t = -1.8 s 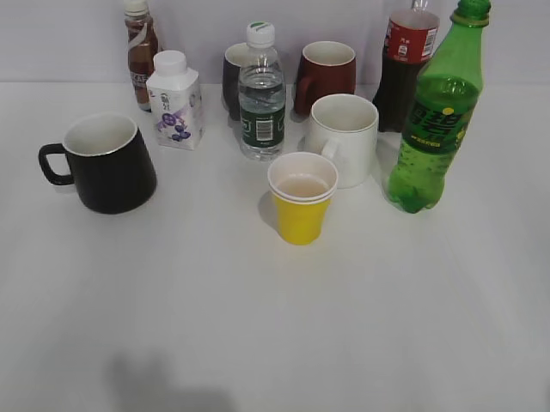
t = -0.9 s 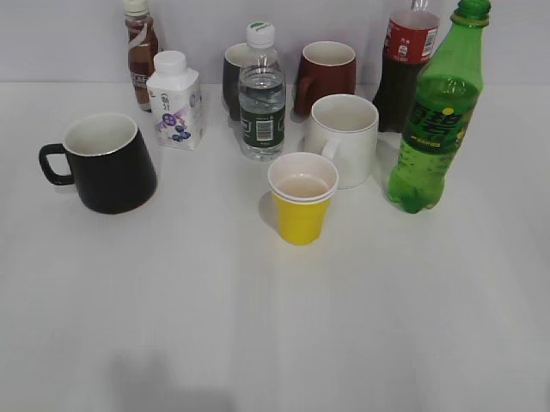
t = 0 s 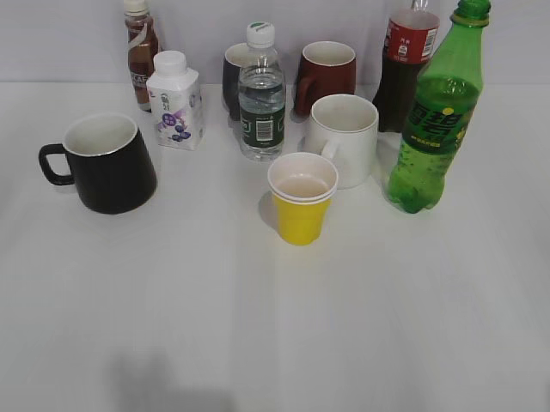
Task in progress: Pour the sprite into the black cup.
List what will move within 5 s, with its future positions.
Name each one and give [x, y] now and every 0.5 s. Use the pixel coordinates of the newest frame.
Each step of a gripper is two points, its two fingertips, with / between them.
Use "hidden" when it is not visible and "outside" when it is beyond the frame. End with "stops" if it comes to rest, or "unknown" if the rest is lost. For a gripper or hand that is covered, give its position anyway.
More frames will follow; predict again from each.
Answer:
black mug: [105, 163] [105, 163] [105, 163] [104, 162] [102, 161] [99, 161] [89, 131] [80, 105] [80, 106] [120, 130] [163, 146]
green Sprite bottle: [437, 115] [437, 115] [437, 115] [437, 115] [437, 115] [437, 115] [437, 115] [437, 115] [437, 115] [439, 108] [440, 86]
robot's left gripper: outside outside [6, 186]/[35, 190] [20, 176]/[47, 178] [41, 160]/[65, 163] [59, 145]/[62, 145] [45, 102]/[48, 102] [33, 72]/[36, 73] [34, 69]/[37, 69] [90, 87]/[93, 89] [127, 103]/[130, 104]
robot's right gripper: outside outside outside outside outside outside outside outside [451, 145]/[507, 125] [404, 124]/[448, 113] [412, 107]/[442, 89]

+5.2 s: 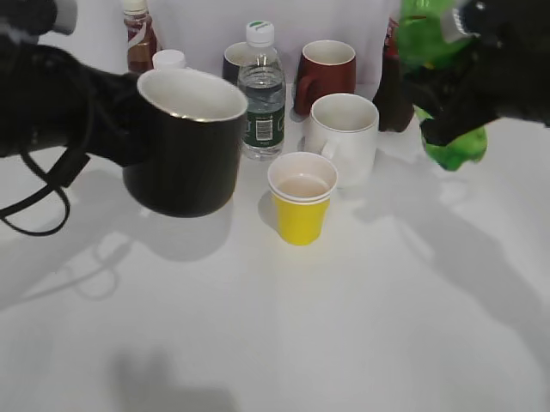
black mug: [178, 142] [213, 136] [217, 135] [229, 145] [227, 149] [227, 150] [226, 152] [226, 153] [208, 137] [171, 122] [148, 159]
green Sprite bottle: [439, 64] [375, 62] [376, 45] [378, 19] [376, 9] [375, 6] [374, 12] [371, 23] [389, 40] [437, 52] [463, 81]
robot's left gripper: [146, 91]/[149, 93] [179, 81]/[182, 83] [182, 76]/[185, 78] [195, 84]/[198, 87] [194, 88]/[197, 90] [194, 88]/[197, 91] [194, 90]/[197, 92] [194, 92]/[197, 94] [180, 82]/[183, 84] [119, 92]/[122, 93] [103, 135]/[106, 136]
robot's right gripper: [406, 87]/[436, 60] [365, 87]/[380, 42] [379, 67]/[385, 17] [382, 34]/outside [381, 17]/outside [381, 12]/outside [380, 12]/outside [375, 40]/outside [348, 95]/[366, 52] [435, 67]/[472, 55] [431, 94]/[465, 87]

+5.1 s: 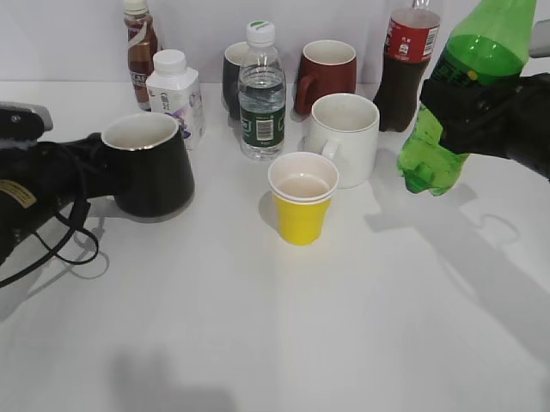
black mug: [144, 165] [139, 180] [142, 184] stops
green Sprite bottle: [467, 86] [467, 86] [467, 86] [459, 106] [451, 124] [445, 123] stops
robot's left gripper: [105, 143]/[108, 143] [100, 162]/[103, 162] [90, 172]/[109, 175] [67, 173]/[87, 176] [44, 140]/[66, 144] [37, 118]/[60, 123] [1, 82]/[26, 87] outside outside stops
robot's right gripper: [431, 93]/[465, 86] [431, 93]/[465, 86] [431, 93]/[465, 86] [425, 121]/[458, 113] [417, 141]/[449, 132] [410, 142]/[458, 128] [446, 48]/[505, 32] outside outside stops

